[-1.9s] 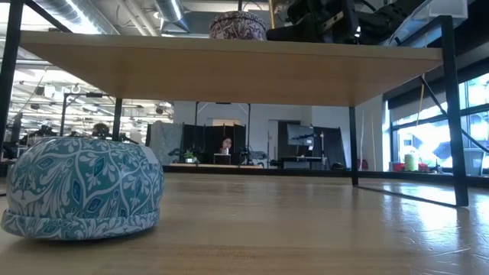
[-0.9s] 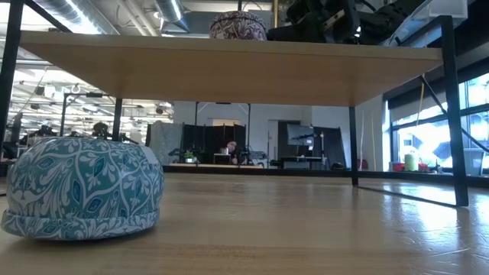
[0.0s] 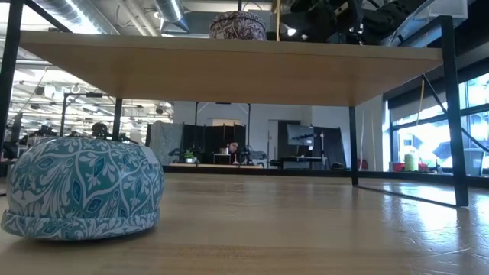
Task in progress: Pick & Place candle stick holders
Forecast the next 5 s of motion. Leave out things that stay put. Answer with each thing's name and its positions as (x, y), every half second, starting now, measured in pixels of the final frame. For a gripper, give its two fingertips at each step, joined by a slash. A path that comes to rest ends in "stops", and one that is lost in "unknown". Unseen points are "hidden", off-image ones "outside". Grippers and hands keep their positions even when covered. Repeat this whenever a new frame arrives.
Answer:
robot's right gripper: (275, 6)/(259, 23) (292, 22)/(278, 38) outside/(309, 15) outside outside outside outside outside outside outside outside

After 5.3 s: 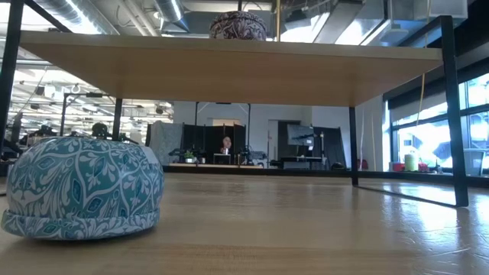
teal floral ceramic holder: (83, 189) (83, 189) (83, 189) (83, 189) (93, 166) (102, 166) (91, 166) (116, 167) (151, 169) (140, 168) (128, 168)
robot's left gripper: outside outside/(18, 29) (85, 94)/(138, 76) (93, 98)/(154, 80) (68, 152)/(129, 161) (93, 149)/(151, 159) (86, 149)/(137, 161) (105, 151)/(153, 157) (137, 155)/(198, 145) (135, 228)/(210, 245) (132, 229)/(180, 240)

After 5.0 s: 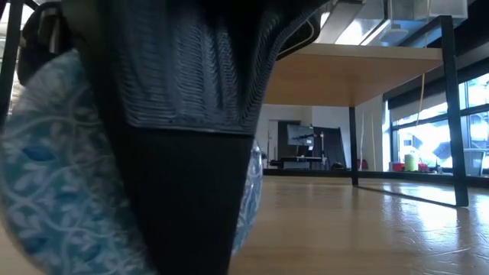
robot's left gripper: (132, 229)/(180, 240) outside outside outside outside outside outside outside outside outside outside

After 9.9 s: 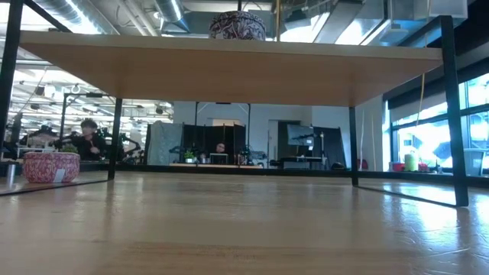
teal floral ceramic holder: hidden hidden hidden hidden (299, 2) (314, 15) (315, 27) (319, 30) stops
robot's right gripper: outside outside outside outside outside/(290, 10) outside/(313, 25) (277, 24)/(313, 46) (276, 24)/(319, 51) (280, 11)/(323, 37) outside/(306, 6) outside

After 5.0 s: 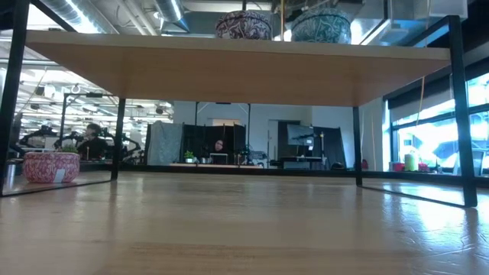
teal floral ceramic holder: (321, 31) (321, 31) (321, 31) (321, 31) (321, 31) (321, 31) (319, 32) (315, 34) (306, 38) stops
robot's right gripper: outside outside outside outside outside outside outside (345, 11)/(345, 11) (334, 17)/(334, 17) (325, 1)/(325, 1) outside

